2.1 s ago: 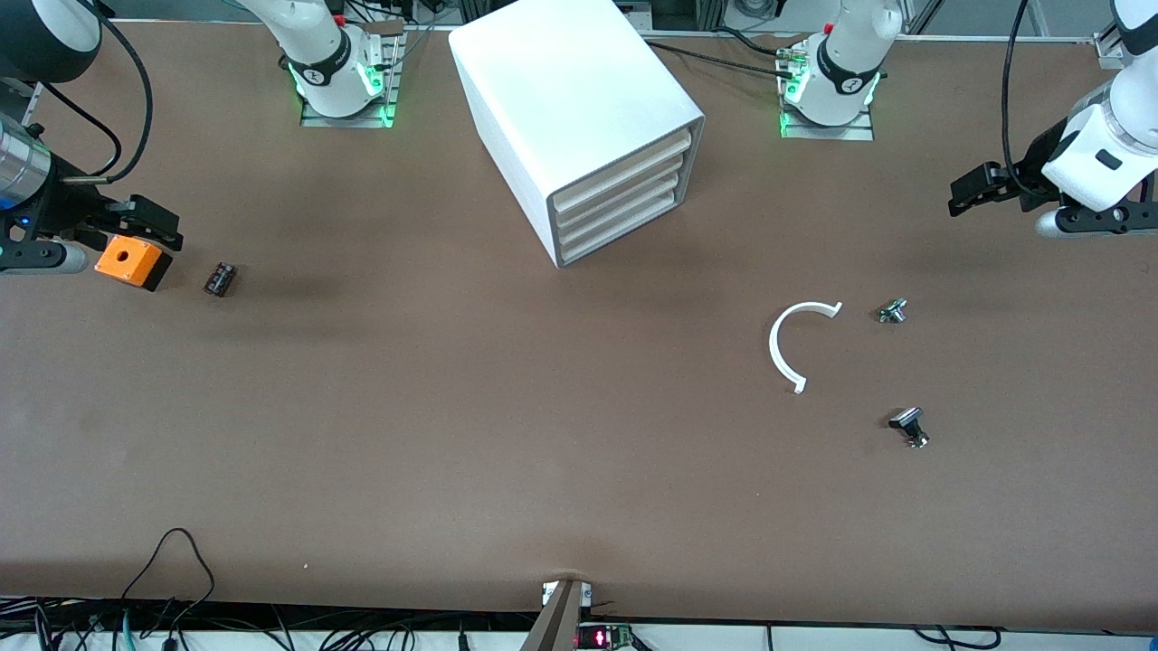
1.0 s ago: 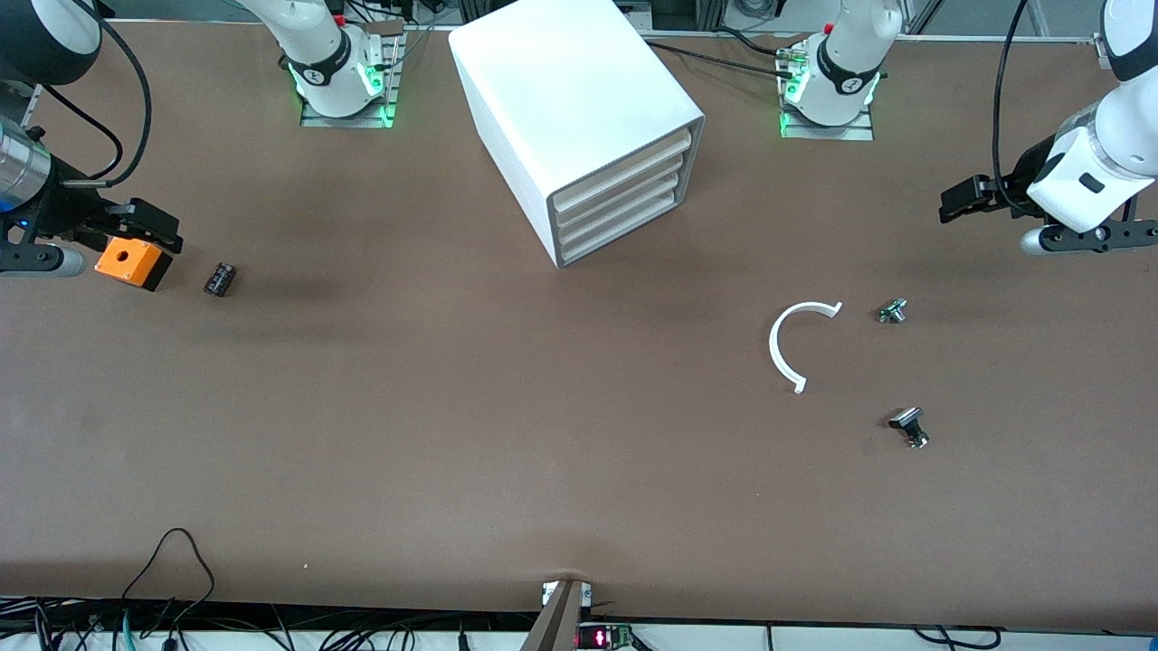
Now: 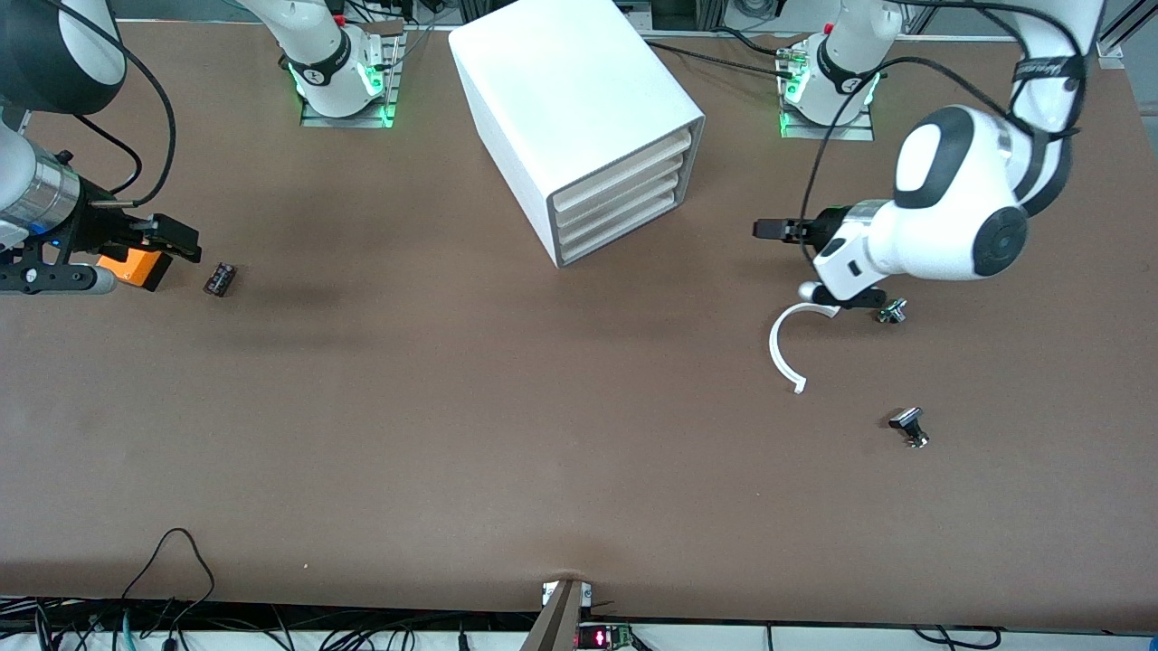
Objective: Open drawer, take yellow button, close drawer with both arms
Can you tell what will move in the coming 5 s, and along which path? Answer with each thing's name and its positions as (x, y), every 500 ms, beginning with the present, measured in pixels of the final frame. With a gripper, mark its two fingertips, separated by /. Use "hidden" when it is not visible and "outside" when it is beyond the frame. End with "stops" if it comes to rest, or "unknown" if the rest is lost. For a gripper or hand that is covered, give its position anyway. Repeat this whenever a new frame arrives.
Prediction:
white top drawer: (592, 112) (592, 112) (592, 112) (601, 127) (615, 150) (630, 173) (645, 196) (651, 210) stops
yellow button with black body: hidden hidden hidden hidden hidden (633, 203) (648, 225) (655, 237) stops
robot's left gripper: (754, 229)/(800, 233) (667, 190)/(708, 197) (637, 156)/(675, 171) (640, 147)/(667, 163) (647, 154)/(656, 160) (680, 195)/(688, 200) (701, 228)/(711, 232) (759, 254)/(798, 272) (881, 248)/(941, 270) (951, 215)/(1022, 223) (997, 208)/(1069, 207)
robot's right gripper: (128, 256)/(195, 257) (156, 269)/(222, 264) (206, 283)/(269, 272) (231, 291)/(292, 269) (277, 295)/(337, 263) (296, 309)/(348, 267) (318, 335)/(362, 283) (419, 325)/(448, 267) (504, 299)/(519, 238) (566, 244)/(564, 185) (586, 242)/(578, 184)

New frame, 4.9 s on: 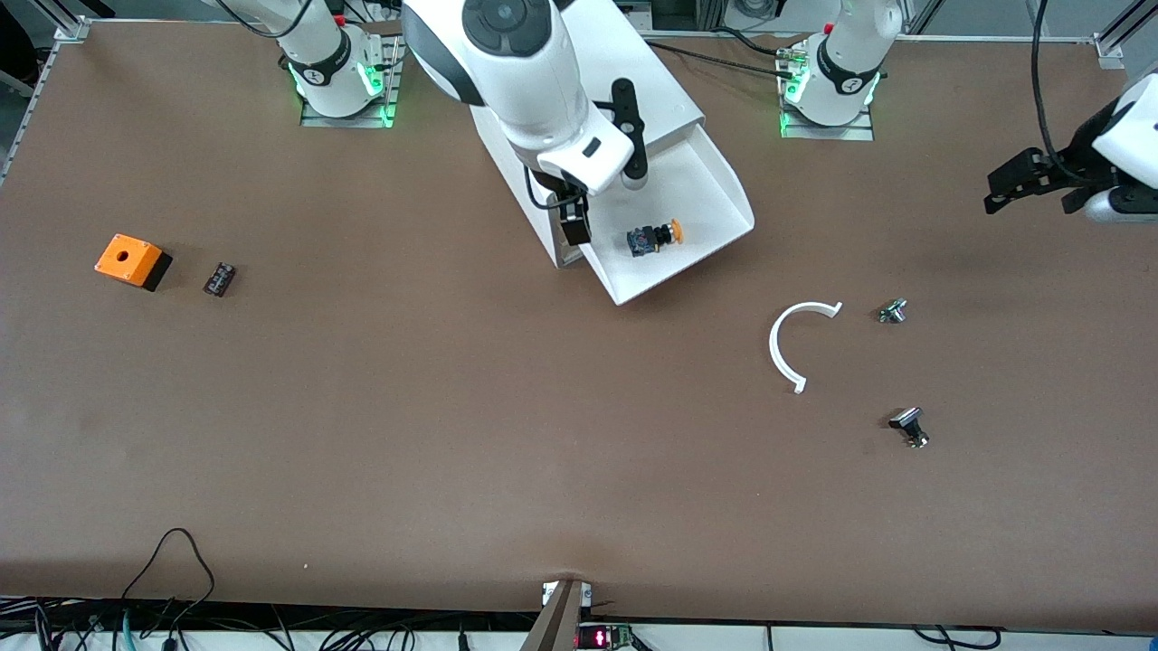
robot's left gripper: (989, 208)/(1062, 207) (1005, 225)/(1079, 223) (993, 230)/(1066, 229) (997, 230)/(1070, 228) (997, 230)/(1070, 229) (996, 231)/(1069, 229) (998, 232)/(1071, 230) (998, 232)/(1071, 230) (995, 234)/(1068, 233) (995, 237)/(1068, 235) (998, 224)/(1071, 222)
robot's right gripper: (582, 237)/(575, 179) (613, 253)/(603, 199) (636, 268)/(625, 217) (640, 270)/(628, 220) (642, 263)/(630, 213) (640, 260)/(628, 210) (638, 260)/(626, 210) (640, 258)/(628, 209) (643, 250)/(635, 219) (643, 249)/(637, 227) (633, 238)/(628, 216)

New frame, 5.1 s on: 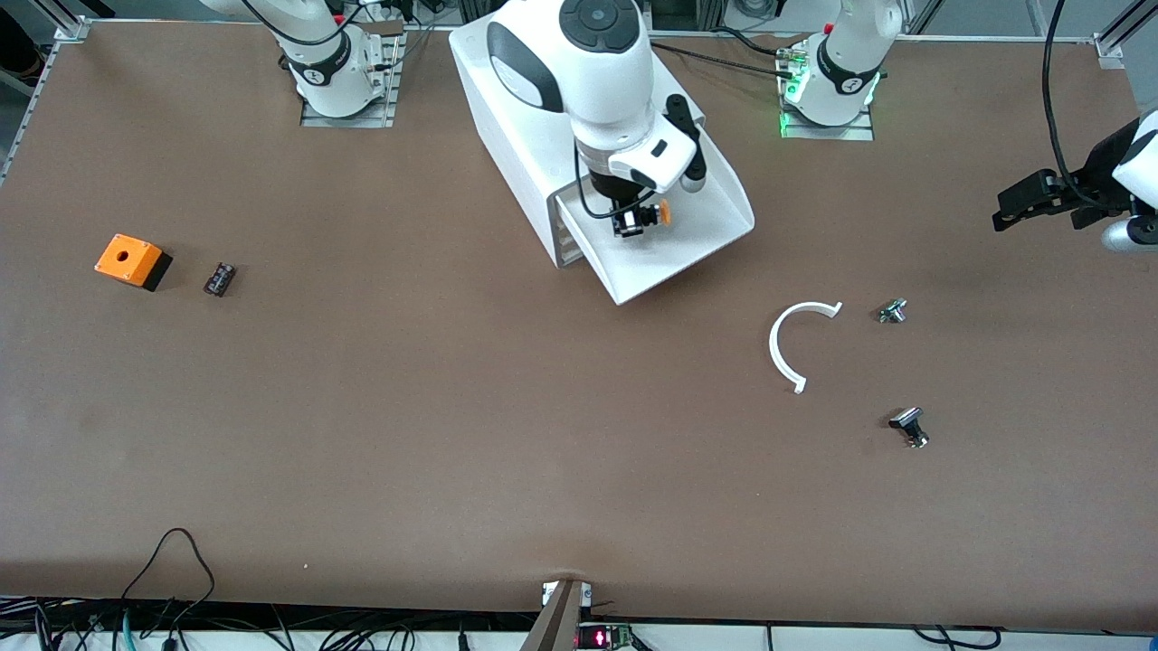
white top drawer: (651, 210) (651, 210) (651, 210) (651, 210) (651, 210) (651, 210) (651, 210) (647, 203) (626, 167) (607, 137) (596, 119)
yellow button with black body: (644, 215) (594, 219) (563, 239) (503, 293) (395, 346) (312, 353) (286, 319) (290, 316) stops
robot's left gripper: (998, 224)/(1071, 222) (997, 246)/(1070, 244) (1003, 263)/(1075, 261) (996, 283)/(1066, 281) (974, 318)/(1041, 317) (866, 348)/(922, 332) (737, 337)/(783, 310) (676, 292)/(719, 267) (641, 239)/(687, 217) (621, 187)/(668, 170) (634, 213)/(680, 193)
robot's right gripper: (630, 239)/(625, 216) (577, 242)/(574, 218) (547, 257)/(547, 233) (483, 309)/(491, 285) (378, 349)/(394, 329) (296, 351)/(313, 335) (269, 317)/(283, 300) (274, 326)/(282, 305) (258, 335)/(267, 304) (243, 357)/(260, 308) (262, 353)/(290, 296)

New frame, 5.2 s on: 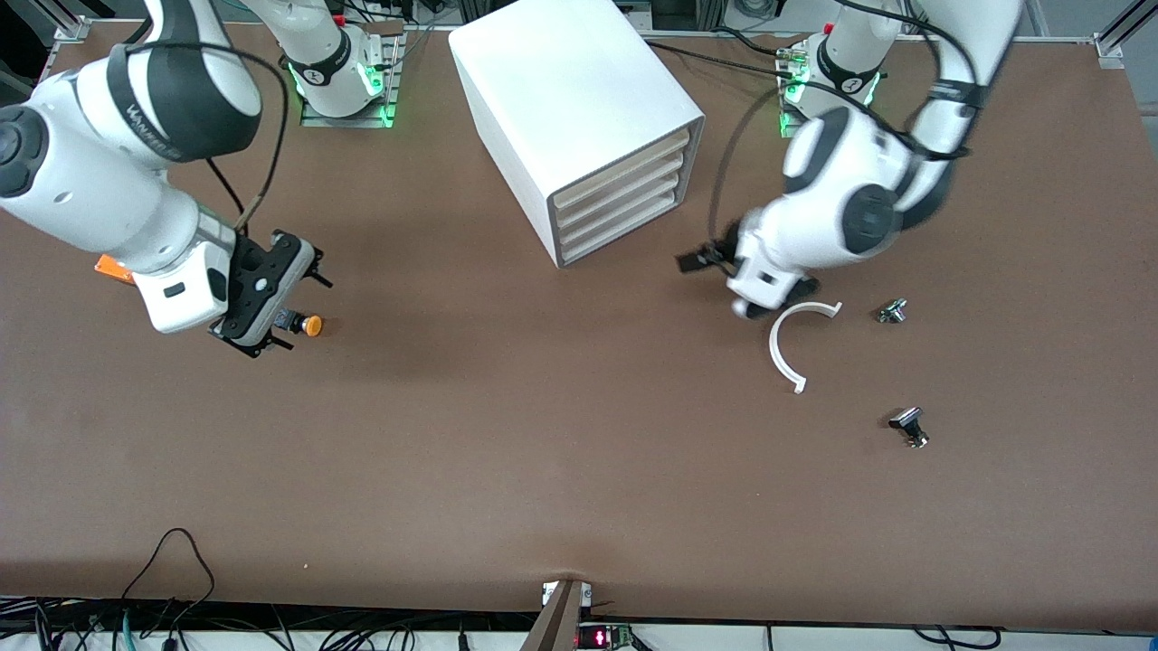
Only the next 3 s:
robot's left gripper: (680, 260)/(726, 243) (842, 282)/(904, 283) (980, 218)/(1056, 220) (978, 211)/(1051, 212) (986, 214)/(1061, 216) stops
robot's right gripper: (286, 345)/(322, 289) (293, 320)/(349, 290) (200, 299)/(265, 298) (88, 283)/(164, 291) (57, 283)/(131, 287) (69, 261)/(140, 268) (77, 262)/(148, 266)

